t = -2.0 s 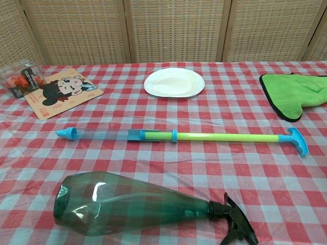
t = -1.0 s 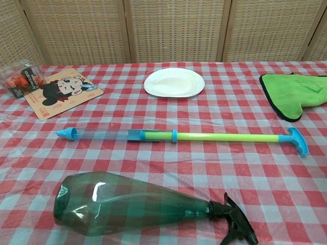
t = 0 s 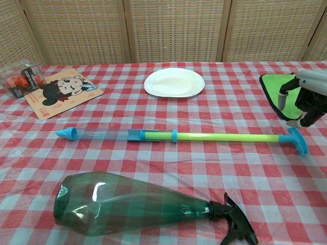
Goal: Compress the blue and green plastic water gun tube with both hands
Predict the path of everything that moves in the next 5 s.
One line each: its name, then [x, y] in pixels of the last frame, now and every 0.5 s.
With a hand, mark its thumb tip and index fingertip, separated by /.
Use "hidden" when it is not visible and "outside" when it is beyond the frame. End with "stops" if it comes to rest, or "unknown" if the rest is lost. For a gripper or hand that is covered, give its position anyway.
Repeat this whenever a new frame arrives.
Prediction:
blue and green plastic water gun: [182, 137] [182, 137] [182, 137] [183, 137] [184, 138] [177, 130] [161, 91] [158, 76] [159, 71] [159, 70] [160, 73]
left robot hand: outside outside outside outside outside outside outside outside [4, 33]/[16, 16] [15, 59]/[28, 42] [16, 69]/[29, 53]
right robot hand: [286, 124]/[281, 110] [283, 133]/[276, 121] [280, 140]/[273, 129] [281, 145]/[277, 135] [282, 148]/[279, 139] [274, 134]/[273, 124] [266, 99]/[264, 89] [264, 84]/[263, 73] [266, 78]/[265, 67] [268, 77]/[267, 66] [269, 80]/[267, 69]

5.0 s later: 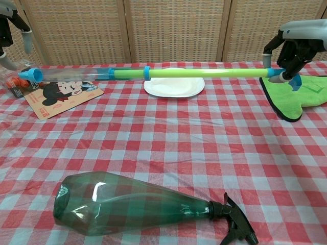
blue and green plastic water gun: [160, 73] [160, 73] [159, 71] [156, 70] [154, 70] [156, 70] [159, 73] [160, 75] [161, 76] [162, 77] [164, 93]
left robot hand: [16, 69]/[29, 53] [21, 72]/[33, 56] [25, 75]/[37, 59] [30, 77]/[40, 62] [34, 75]/[42, 64] [44, 76]/[51, 65] [59, 79]/[65, 67] [71, 81]/[76, 69] [79, 82]/[84, 70] [83, 83]/[88, 71] [82, 88]/[92, 75]
right robot hand: [269, 80]/[267, 69] [268, 81]/[267, 69] [268, 79]/[267, 68] [267, 79]/[265, 68] [264, 78]/[262, 67] [259, 80]/[257, 68] [250, 82]/[248, 70] [241, 83]/[239, 72] [234, 85]/[232, 74] [233, 85]/[230, 74] [240, 96]/[232, 82]

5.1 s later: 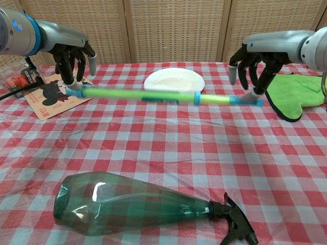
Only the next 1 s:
blue and green plastic water gun: [165, 97] [168, 163] [168, 163]
left robot hand: [82, 89]/[92, 76] [78, 95]/[102, 56] [59, 82]/[83, 28]
right robot hand: [241, 99]/[232, 85] [258, 118]/[227, 75] [278, 112]/[247, 61]

